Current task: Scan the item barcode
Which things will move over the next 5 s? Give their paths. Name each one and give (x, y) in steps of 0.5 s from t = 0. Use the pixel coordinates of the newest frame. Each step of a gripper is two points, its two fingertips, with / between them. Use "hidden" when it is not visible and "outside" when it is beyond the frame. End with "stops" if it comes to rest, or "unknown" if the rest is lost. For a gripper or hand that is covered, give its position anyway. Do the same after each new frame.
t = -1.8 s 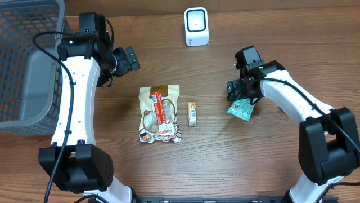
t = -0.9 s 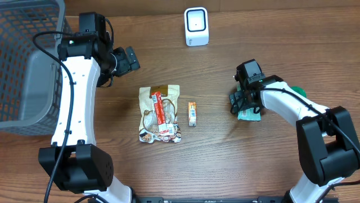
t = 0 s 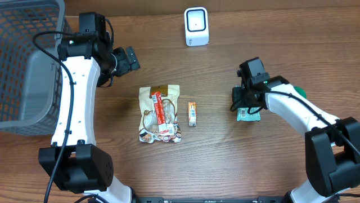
robot's right gripper: (235, 101)/(242, 101) (241, 104)/(249, 104) (217, 98)/(235, 99) (175, 111)/(197, 107) (182, 105)/(199, 104) (182, 109)/(196, 107) (184, 110)/(198, 109) (185, 115)/(196, 114) (185, 116)/(198, 114) (188, 109)/(199, 108) (188, 115)/(200, 113)

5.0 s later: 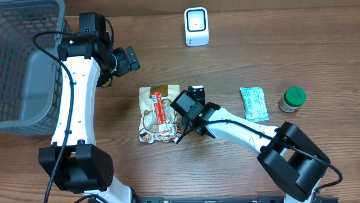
robot's right gripper: (188, 115)/(200, 113) (190, 117)/(200, 116) (191, 118)/(202, 117) (193, 120)/(201, 119) (191, 113)/(202, 112) (196, 109)/(210, 108) (197, 107)/(207, 105) (197, 109)/(205, 108) (203, 109)/(208, 109) (216, 104)/(220, 103) (218, 106)/(222, 106)

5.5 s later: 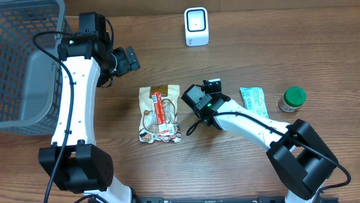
small orange pack: hidden hidden hidden hidden hidden (208, 112) (208, 112) (208, 112) (208, 106) (209, 94) (216, 49)
robot's right gripper: (216, 108)/(220, 107) (210, 109)/(216, 108) (206, 111)/(216, 110) (203, 112)/(214, 110) (203, 112)/(214, 110) (210, 107)/(220, 106) (211, 110)/(220, 110) (210, 111)/(216, 110) (212, 112)/(212, 112) (212, 89)/(212, 89) (228, 40)/(228, 40)

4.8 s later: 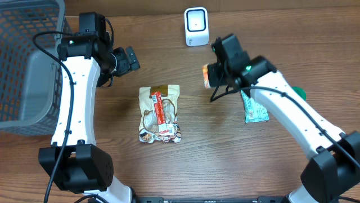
small orange pack: (210, 76) (219, 23) (202, 4) hidden hidden (199, 7) (193, 8) (208, 10) hidden (262, 94) (259, 104)
robot's right gripper: (218, 71)/(218, 71) (229, 18)/(229, 18) (211, 4)/(211, 4) (202, 4)/(202, 4) (201, 13)/(201, 13) (198, 9)/(198, 9) (196, 8)/(196, 8) (216, 9)/(216, 9) (264, 55)/(264, 55) (266, 92)/(266, 92) (256, 100)/(268, 101)

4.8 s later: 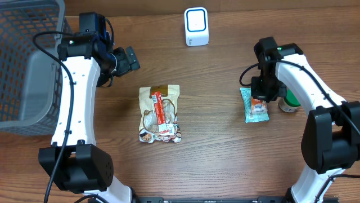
robot's right gripper: (261, 100)/(263, 100) (248, 97)/(264, 98) (239, 97)/(255, 98) (193, 98)/(207, 97) (155, 122)/(166, 117) (157, 121)/(165, 117) (159, 125)/(166, 122) (160, 126)/(166, 123) (162, 126)/(164, 125) (163, 125)/(163, 125) (168, 123)/(168, 123)

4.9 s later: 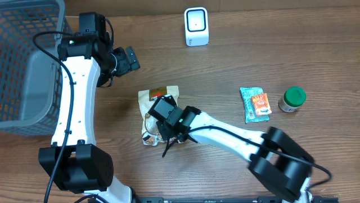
red stick sachet: (163, 114) (169, 105) (190, 85) (196, 56) (196, 62) (194, 82) (191, 94) (191, 94) (191, 91) (193, 69) (192, 32)
robot's right gripper: (168, 125)/(168, 125) (178, 118)/(178, 118) (198, 98)/(198, 98) (204, 64)/(204, 64) (212, 72)/(212, 72) (200, 105)/(200, 105) (199, 106)/(199, 106) (199, 106)/(199, 106) (198, 104)/(198, 104) (200, 86)/(200, 86) (203, 40)/(203, 40)

